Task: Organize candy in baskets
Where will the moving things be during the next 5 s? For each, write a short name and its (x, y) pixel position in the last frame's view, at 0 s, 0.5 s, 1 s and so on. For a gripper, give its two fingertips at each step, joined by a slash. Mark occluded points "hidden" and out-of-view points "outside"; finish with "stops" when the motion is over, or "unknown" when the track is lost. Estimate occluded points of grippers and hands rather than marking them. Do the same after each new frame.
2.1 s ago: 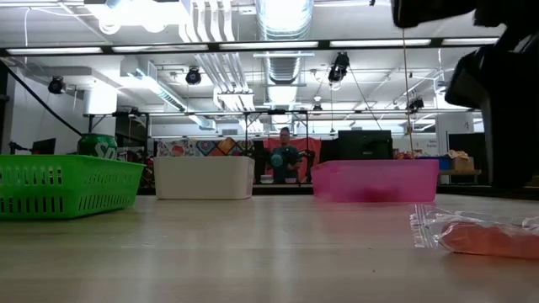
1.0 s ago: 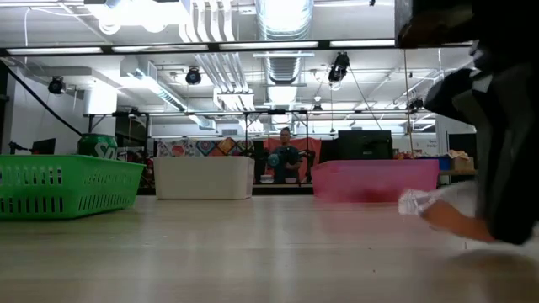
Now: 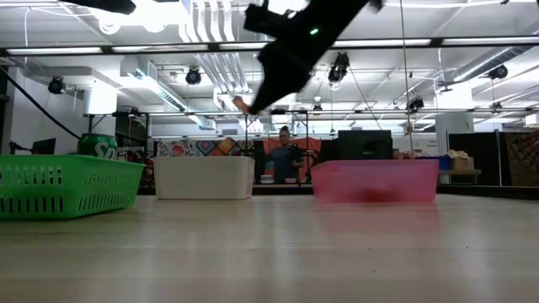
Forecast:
orange candy in clear wrapper: (246, 104) (220, 120) (221, 151) hidden hidden hidden hidden hidden hidden hidden hidden
robot's left gripper: (133, 7)/(132, 10) (129, 12)/(128, 15) (129, 25)/(128, 28) (134, 14)/(135, 17) (138, 13)/(140, 16) outside outside outside outside (111, 21)/(95, 11) (115, 41)/(100, 32)
robot's right gripper: (259, 111)/(259, 111) (224, 122)/(224, 122) (222, 134)/(226, 134) (225, 114)/(231, 116) (252, 75)/(254, 79) (313, 60)/(311, 66) (322, 64)/(320, 70) (326, 72)/(323, 78) (326, 68)/(324, 74) (344, 57)/(340, 63) (384, 54)/(378, 61)

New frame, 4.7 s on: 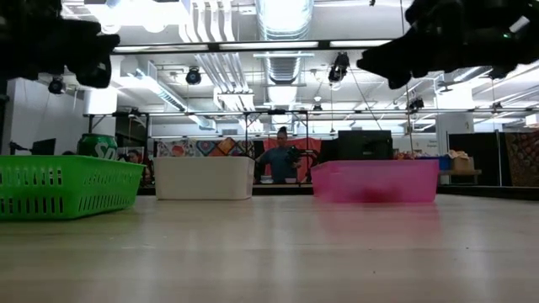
robot's left gripper: (114, 36)/(99, 27) (116, 43)/(101, 33) (116, 42)/(101, 32) (117, 54)/(102, 44) stops
robot's right gripper: (359, 56)/(354, 63) (398, 55)/(392, 62) (420, 60)/(413, 64) (420, 78)/(413, 84) stops

